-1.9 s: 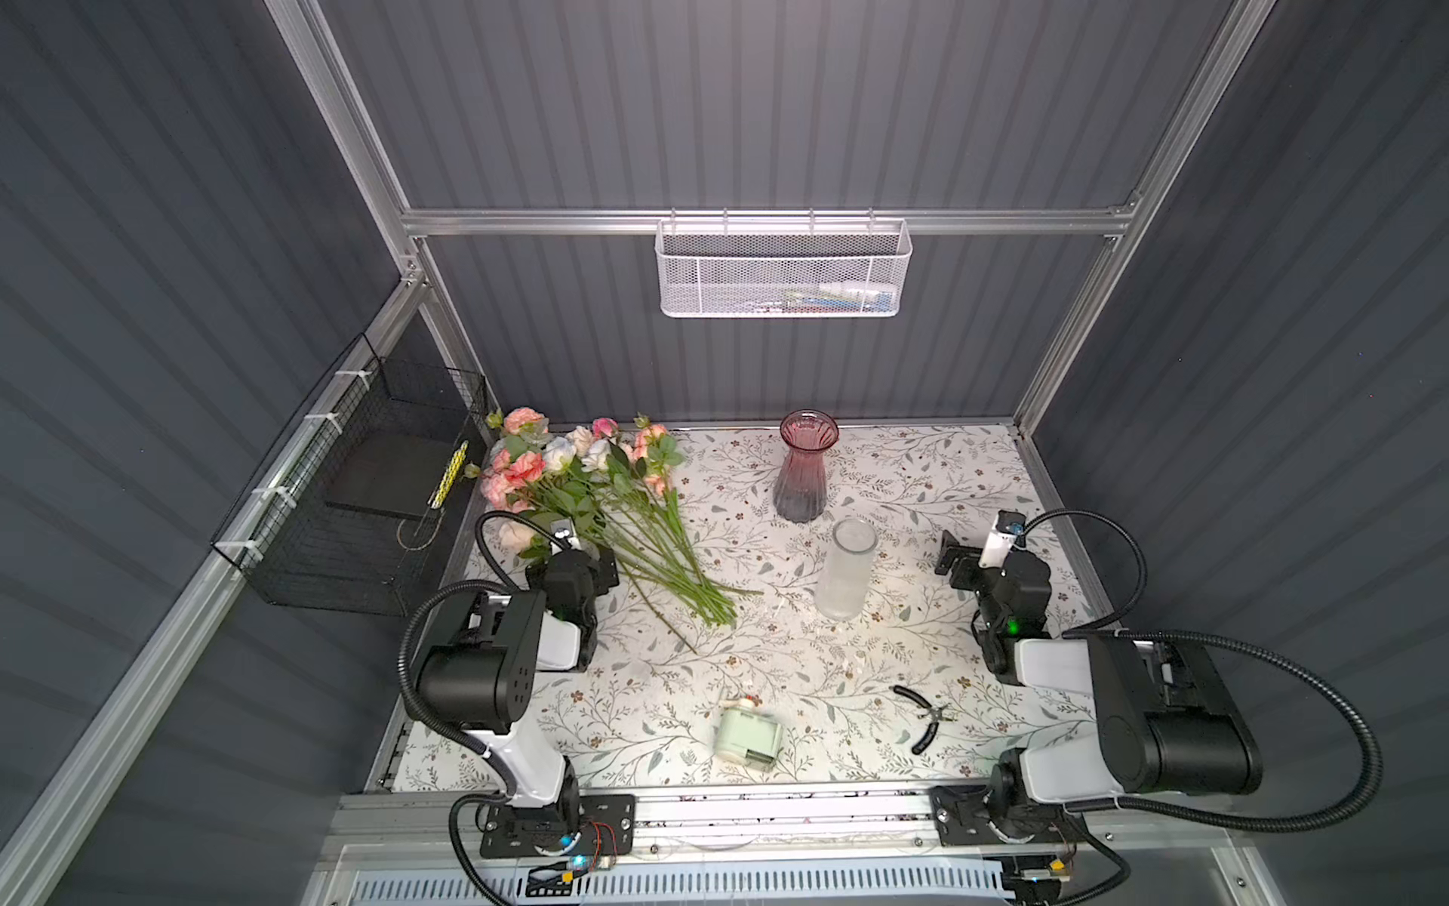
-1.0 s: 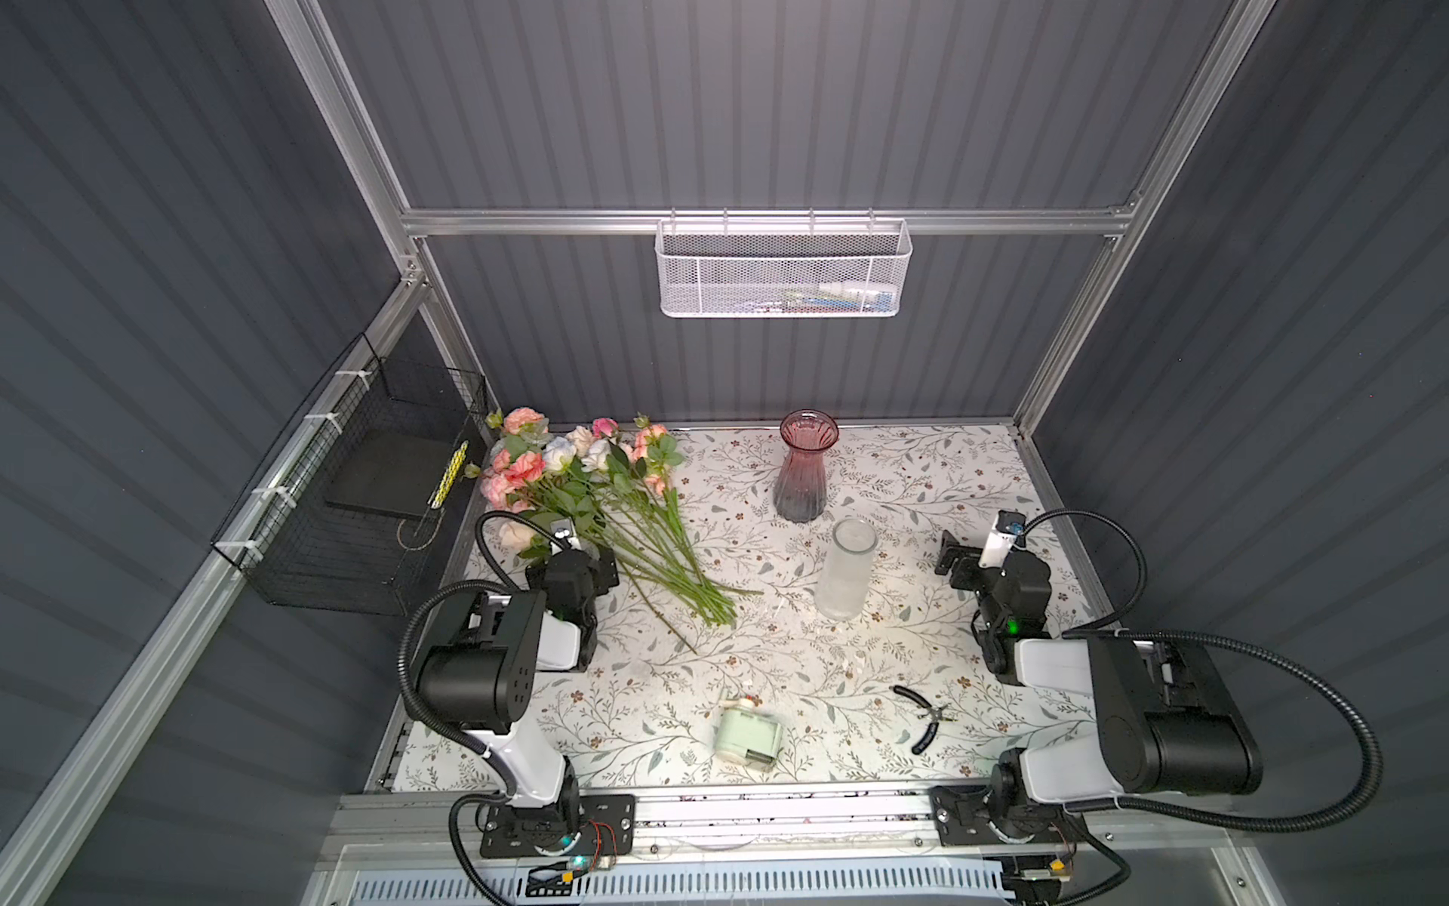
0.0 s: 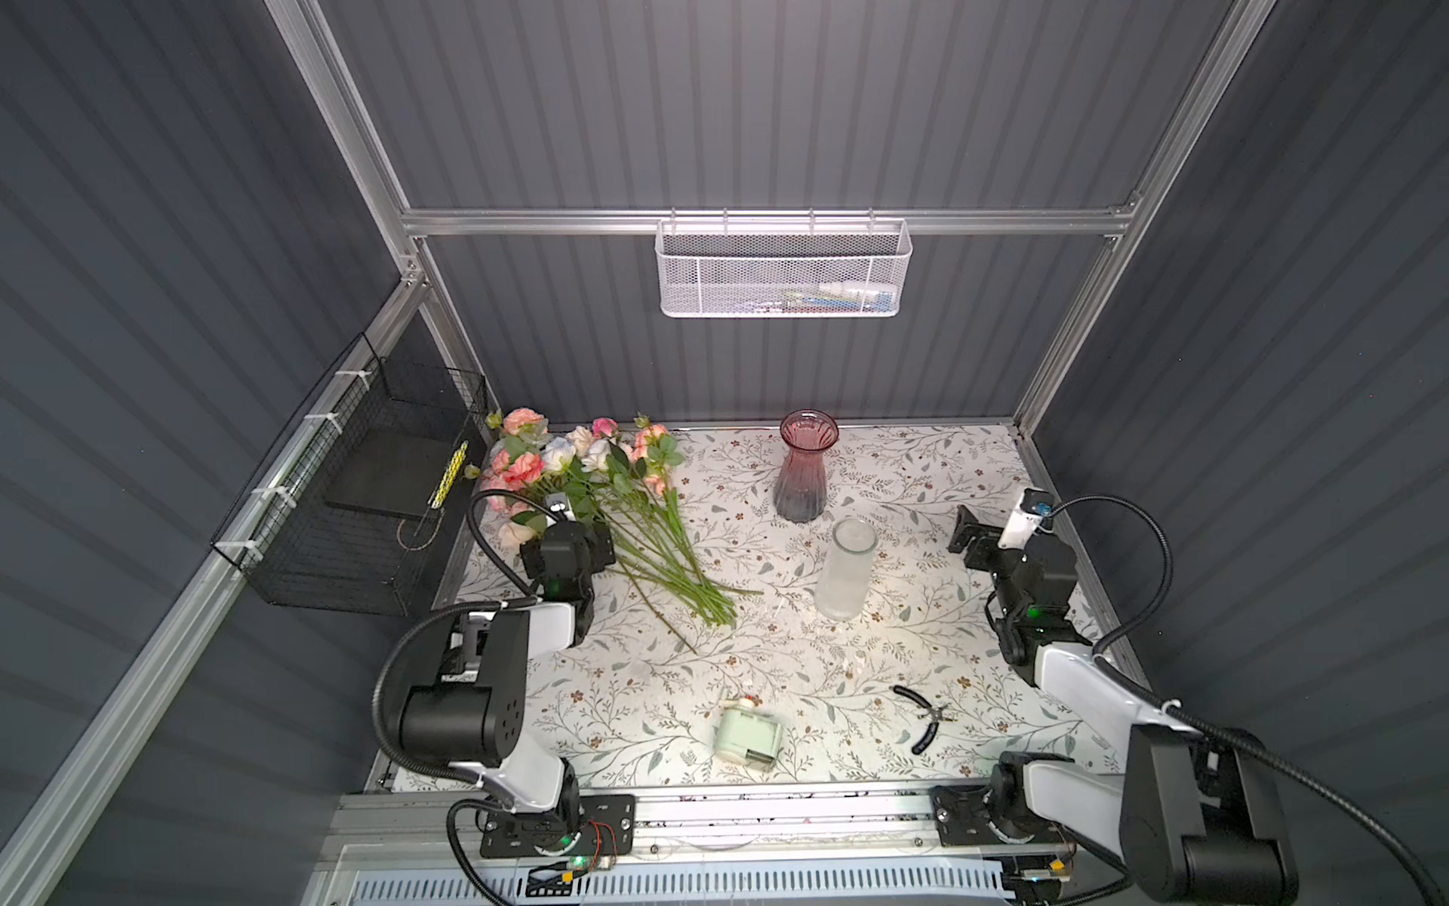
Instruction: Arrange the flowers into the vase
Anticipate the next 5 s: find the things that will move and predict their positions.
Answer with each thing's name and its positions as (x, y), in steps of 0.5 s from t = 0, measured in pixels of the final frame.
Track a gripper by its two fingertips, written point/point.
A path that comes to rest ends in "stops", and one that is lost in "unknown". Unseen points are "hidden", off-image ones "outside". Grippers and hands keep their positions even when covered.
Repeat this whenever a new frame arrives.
clear ribbed glass vase: (847, 569) (847, 569) (847, 569) (844, 569) (811, 595) (784, 617) stops
white rose: (620, 516) (620, 516) (620, 516) (620, 516) (620, 516) (620, 516) (620, 516) (620, 516) (622, 514) (627, 499) (639, 443)
robot's left gripper: (540, 538)/(595, 526) (513, 517)/(552, 472) (573, 534)/(610, 498) (583, 553)/(621, 519) (582, 556)/(621, 522) (588, 564)/(623, 535) (630, 544)/(648, 532) (618, 524)/(628, 515) (621, 522)/(632, 512) (627, 507)/(628, 506) (618, 460)/(620, 458)
robot's right gripper: (961, 509)/(1019, 520) (990, 516)/(1027, 556) (893, 514)/(919, 544) (844, 543)/(857, 564) (816, 577)/(827, 594) (792, 601)/(808, 614) (838, 570)/(864, 576) (848, 578)/(876, 585) (849, 580)/(877, 586) (854, 582)/(882, 588) (852, 574)/(887, 577)

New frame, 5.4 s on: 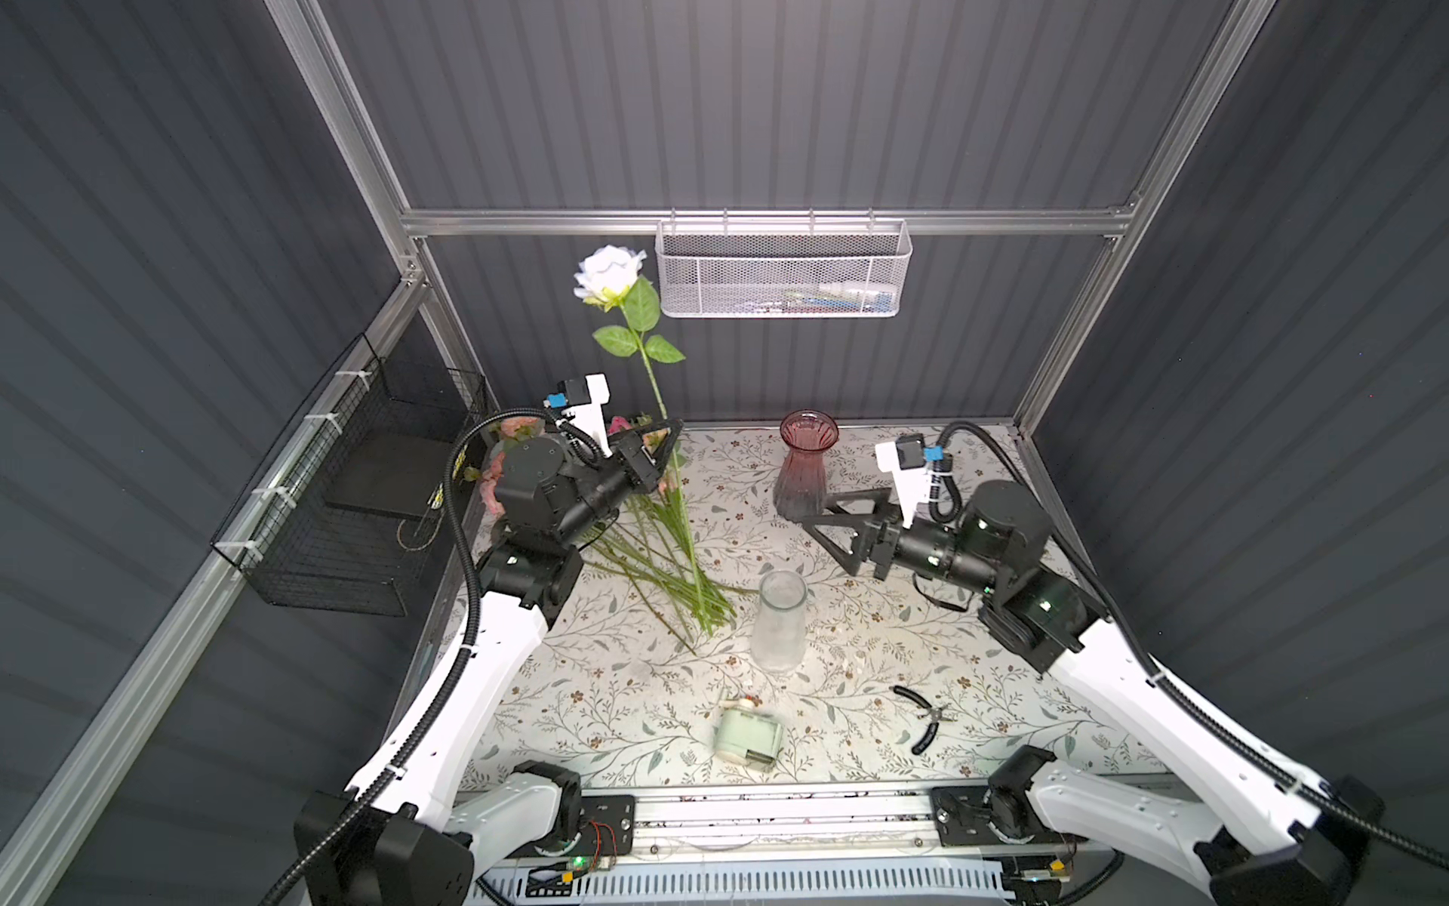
white rose: (648, 399) (703, 407) (813, 388) (825, 410) (798, 479) (810, 491) stops
cream peony stem with two blooms and a bud: (638, 507) (638, 507) (638, 507) (638, 507) (638, 507) (638, 507) (638, 507) (638, 507) (632, 503) (643, 476) (589, 396)
dark pink rosebud: (654, 501) (654, 501) (654, 501) (654, 501) (654, 501) (654, 501) (654, 501) (654, 501) (657, 489) (729, 498) (729, 498)
robot's left gripper: (680, 423)/(681, 422) (743, 447)/(744, 447) (698, 441)/(732, 457) (619, 506)/(671, 500) (594, 545)/(649, 524) (596, 552)/(627, 530) (634, 522)/(646, 513) (642, 532)/(647, 528) (634, 515)/(637, 514) (626, 501)/(628, 500) (607, 456)/(610, 455)
robot's right gripper: (805, 523)/(824, 502) (714, 549)/(722, 531) (771, 523)/(772, 521) (789, 490)/(791, 489) (789, 562)/(805, 549) (816, 578)/(838, 556) (832, 586)/(855, 565) (838, 586)/(863, 566) (839, 586)/(864, 565) (840, 586)/(864, 566) (851, 588)/(872, 563)

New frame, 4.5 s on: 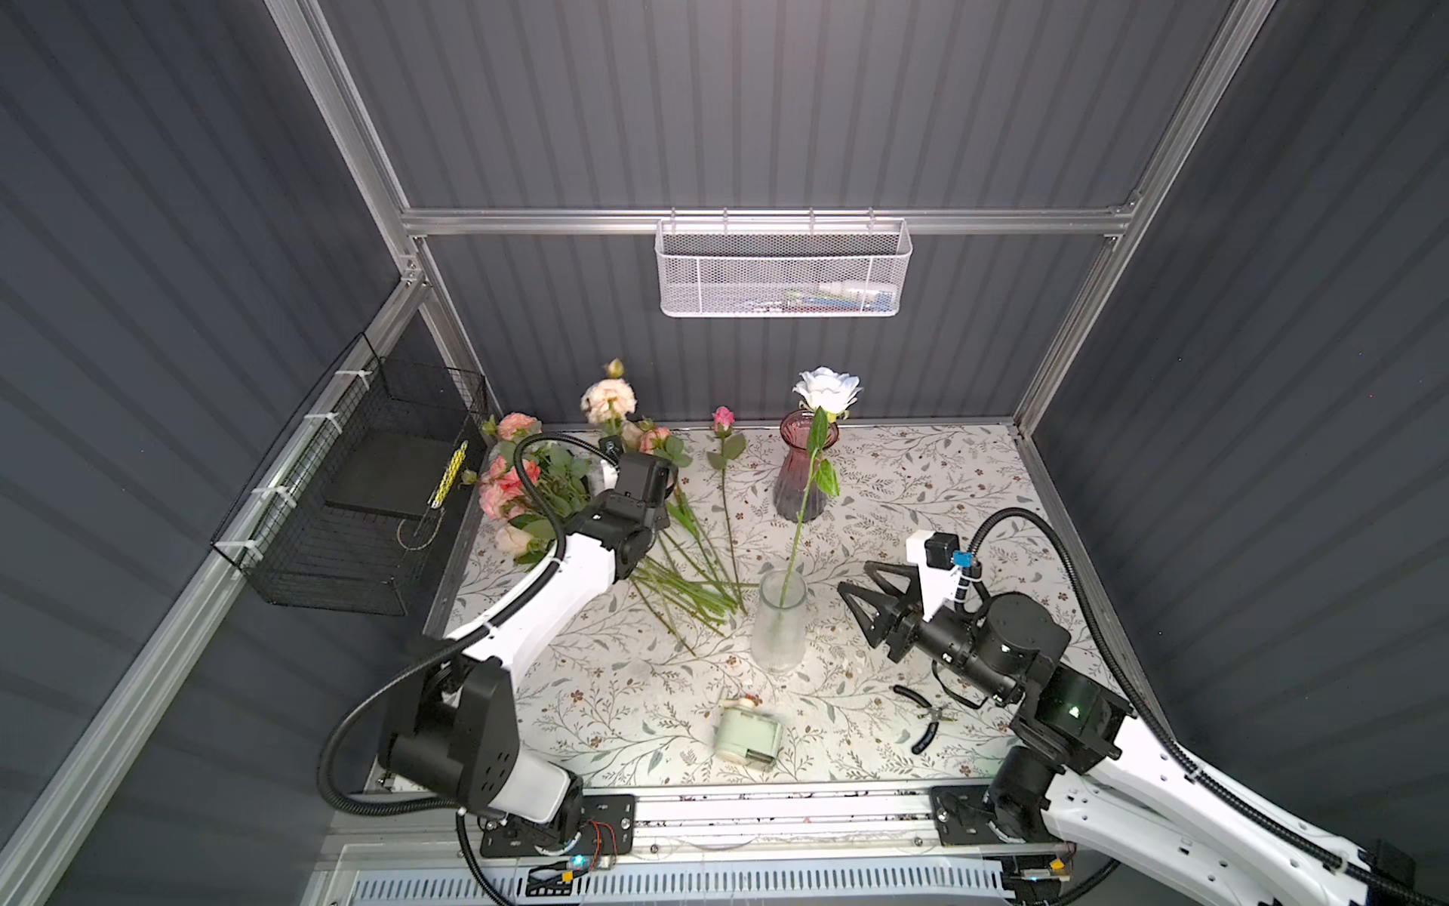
cream peony stem with two blooms and a bud: (643, 476) (589, 396) (651, 386) (714, 376) (808, 381) (827, 406) (801, 442) (735, 493) (711, 499) (698, 509) (698, 507)
robot's left gripper: (626, 501)/(628, 500) (607, 456)/(610, 455) (674, 473)/(676, 475) (705, 504)/(705, 506) (667, 485)/(692, 511) (613, 519)/(661, 513) (616, 530)/(665, 523) (615, 546)/(667, 530) (618, 553)/(648, 536) (595, 572)/(606, 560) (593, 576)/(602, 564)
robot's right gripper: (840, 586)/(864, 566) (851, 588)/(872, 563) (760, 607)/(768, 562) (678, 588)/(685, 566) (739, 566)/(740, 563) (784, 519)/(786, 517) (779, 544)/(784, 540) (791, 575)/(822, 552) (825, 588)/(852, 566) (832, 595)/(860, 573) (838, 595)/(866, 573)

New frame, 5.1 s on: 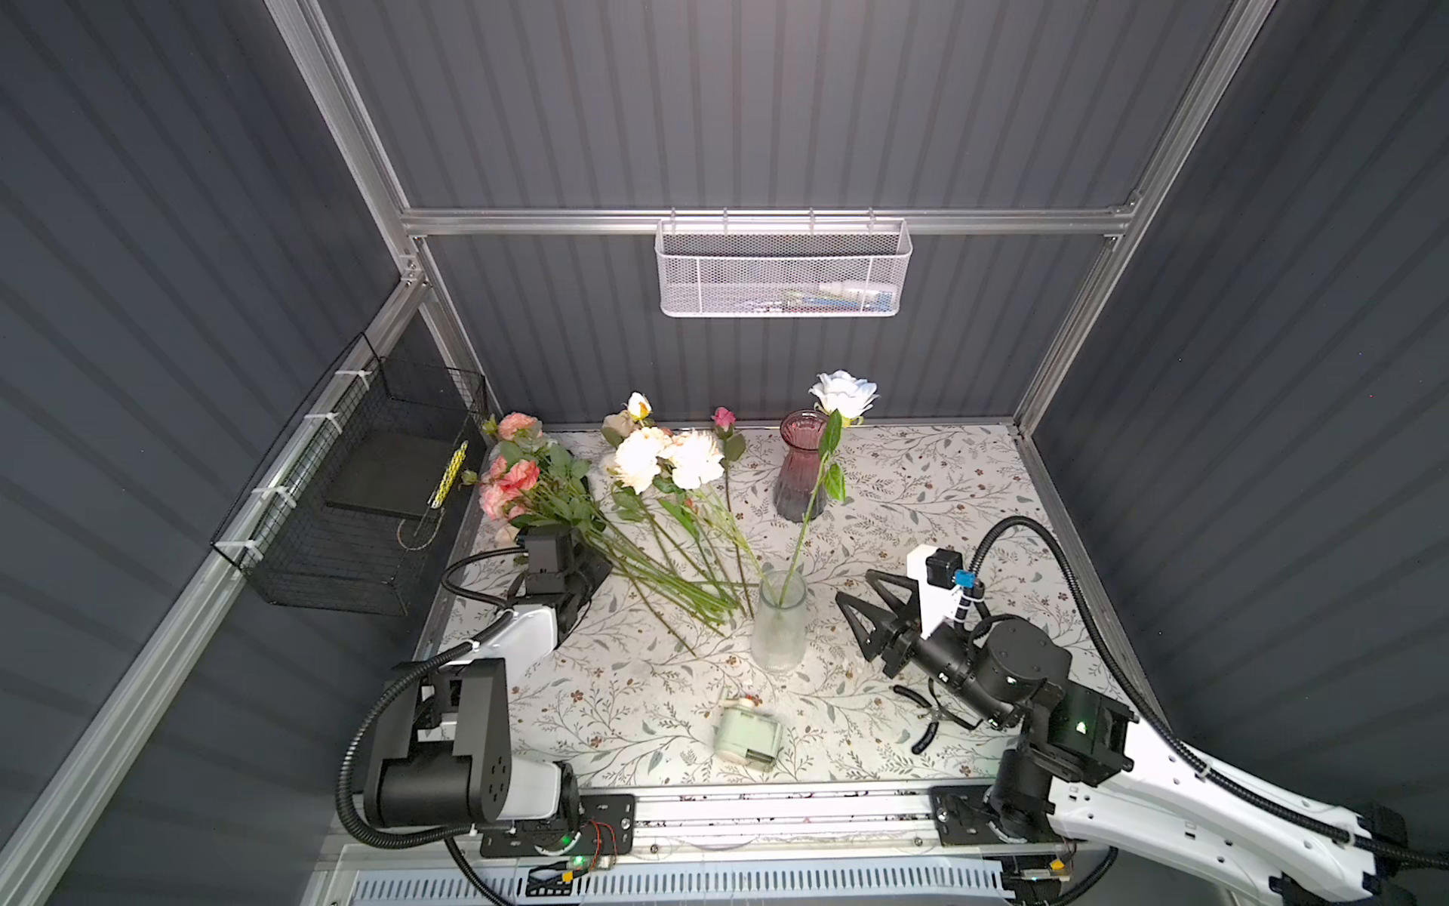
light pink rose: (589, 562) (589, 562) (589, 562) (589, 562) (588, 560) (577, 536) (575, 506) (529, 435) (445, 351) (495, 331) (509, 339)
robot's left gripper: (594, 565)/(602, 554) (604, 547)/(606, 543) (604, 559)/(609, 552) (605, 566)/(610, 559) (605, 565)/(610, 558) (599, 549)/(600, 547) (609, 525)/(610, 524) (570, 460)/(571, 459) (519, 434)/(521, 435) (583, 443)/(584, 445) (598, 455)/(599, 457)
robot's right gripper: (838, 595)/(866, 573) (836, 595)/(864, 574) (835, 595)/(864, 573) (835, 594)/(864, 573) (833, 595)/(862, 574) (832, 595)/(861, 574) (831, 595)/(860, 575) (833, 595)/(862, 573) (829, 570)/(849, 533) (664, 578)/(676, 525) (604, 537)/(608, 518)

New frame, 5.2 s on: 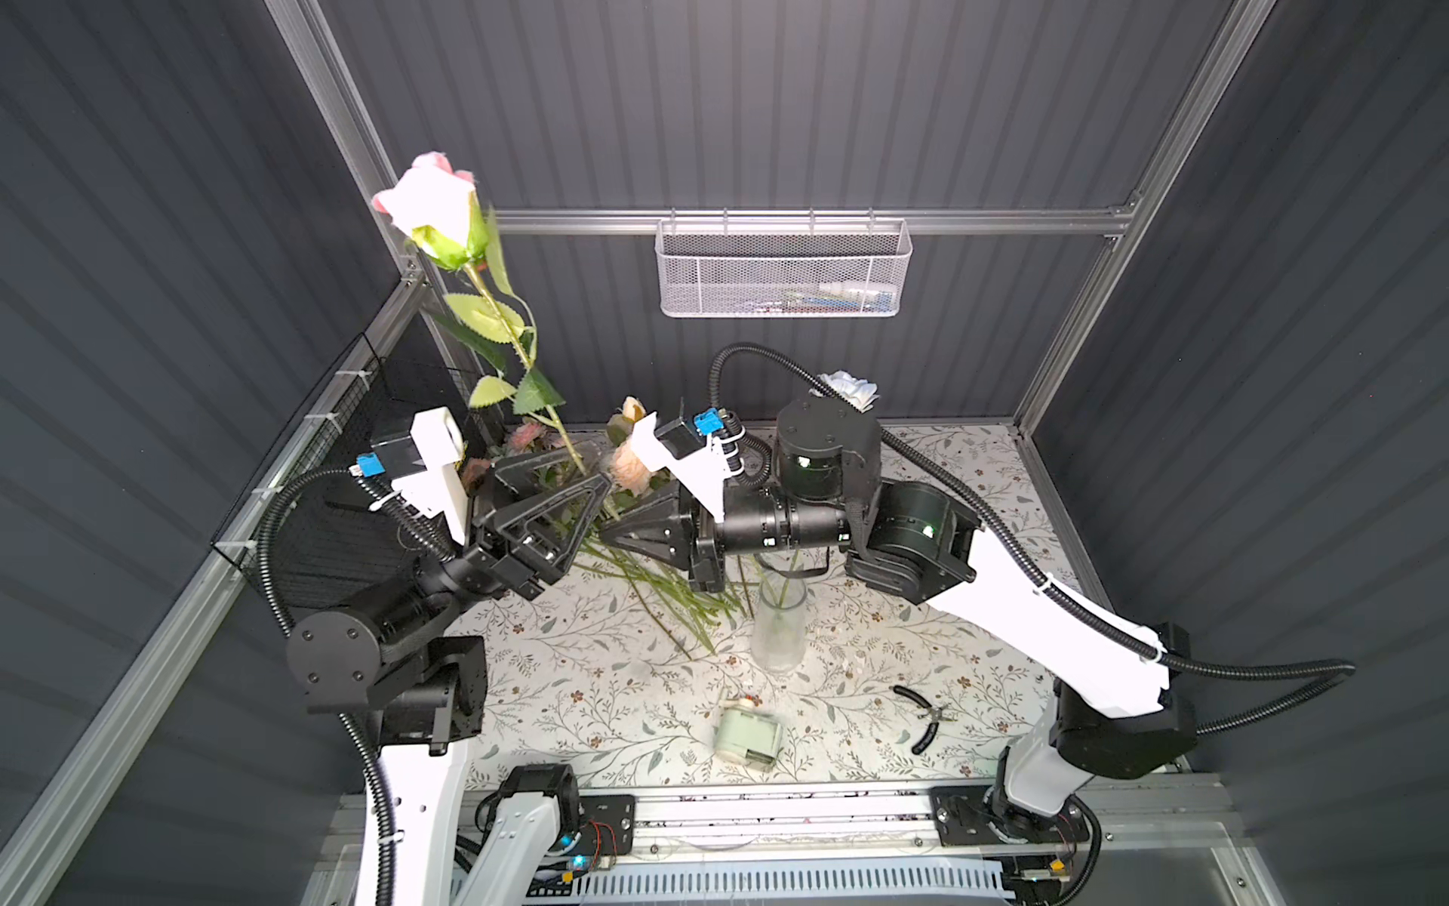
light pink rose: (507, 347) (777, 399) (811, 406) (806, 442) (785, 499) stops
pink peony stem with two blooms and a bud: (598, 510) (598, 510) (598, 510) (598, 510) (598, 510) (598, 510) (598, 510) (594, 510) (572, 491) (534, 468) (500, 482)
robot's left gripper: (597, 443)/(606, 473) (528, 465)/(571, 496) (551, 504)/(591, 498) (565, 523)/(603, 511) (570, 547)/(607, 525) (608, 582)/(630, 556) (602, 554)/(621, 531) (611, 533)/(620, 521) (603, 492)/(605, 491) (573, 494)/(575, 492) (571, 530)/(572, 529)
robot's right gripper: (602, 539)/(602, 536) (754, 558)/(756, 554) (760, 503)/(763, 500) (774, 529)/(777, 527) (796, 574)/(821, 551) (843, 596)/(865, 575) (846, 603)/(868, 583) (853, 602)/(875, 583) (851, 604)/(874, 585) (849, 605)/(871, 584) (778, 635)/(795, 599)

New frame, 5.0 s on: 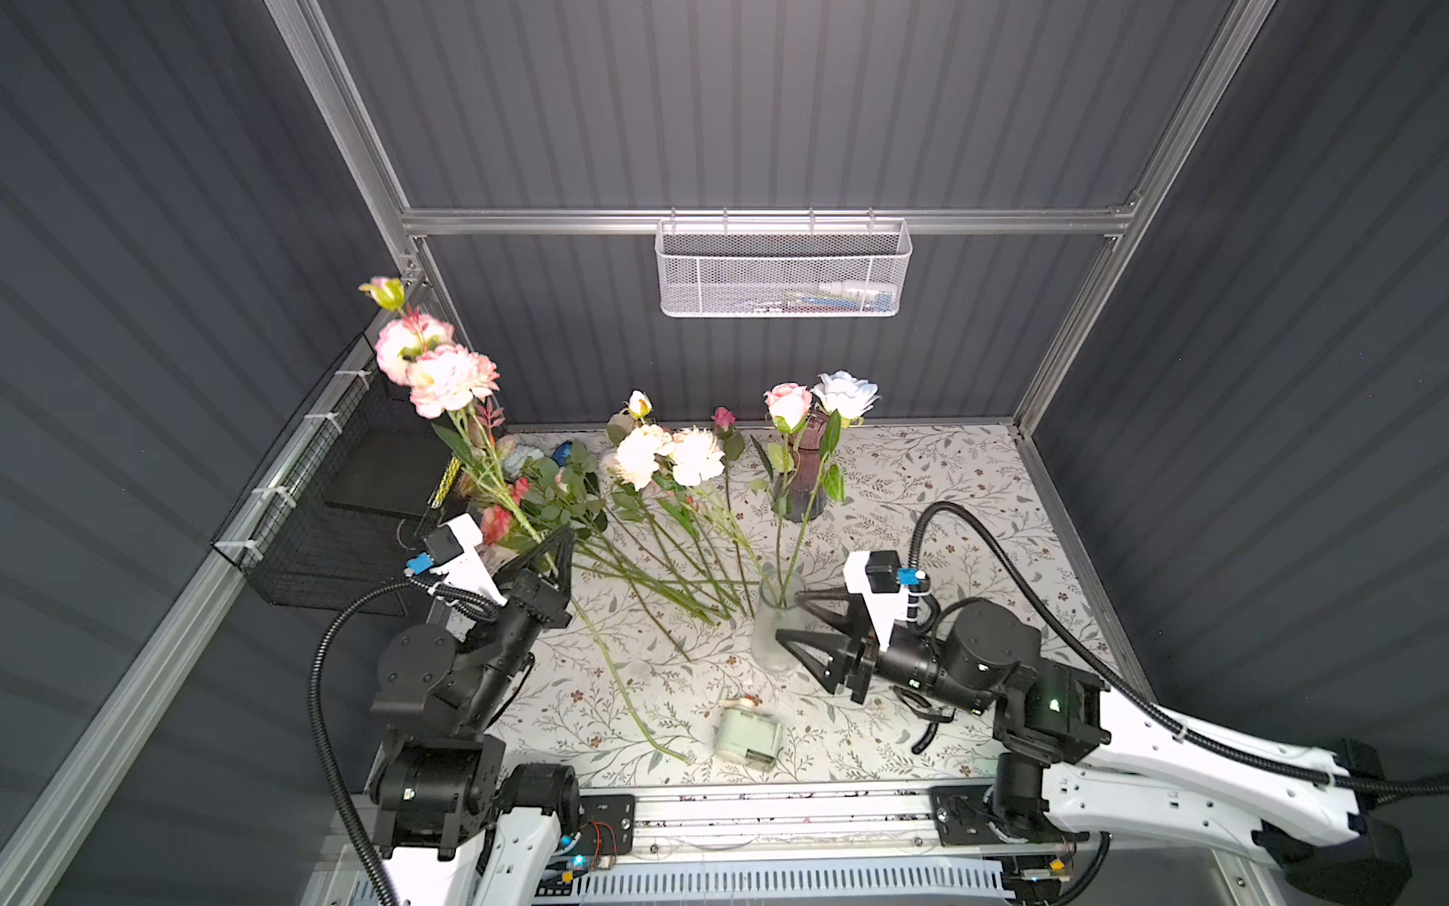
pink peony stem with two blooms and a bud: (500, 482) (521, 396) (542, 370) (607, 364) (773, 290) (760, 381) (741, 430) (734, 443) stops
robot's left gripper: (571, 530)/(572, 529) (613, 502)/(614, 504) (618, 496)/(619, 498) (595, 484)/(613, 524) (552, 523)/(592, 516) (565, 530)/(604, 517) (574, 540)/(613, 520) (610, 582)/(633, 562) (634, 554)/(647, 542) (651, 535)/(660, 528) (651, 538)/(660, 532)
robot's right gripper: (778, 635)/(795, 599) (683, 650)/(697, 598) (577, 641)/(588, 594) (653, 620)/(654, 615) (770, 504)/(773, 500) (760, 531)/(763, 528) (791, 597)/(816, 568) (814, 610)/(837, 584) (819, 615)/(842, 590) stops

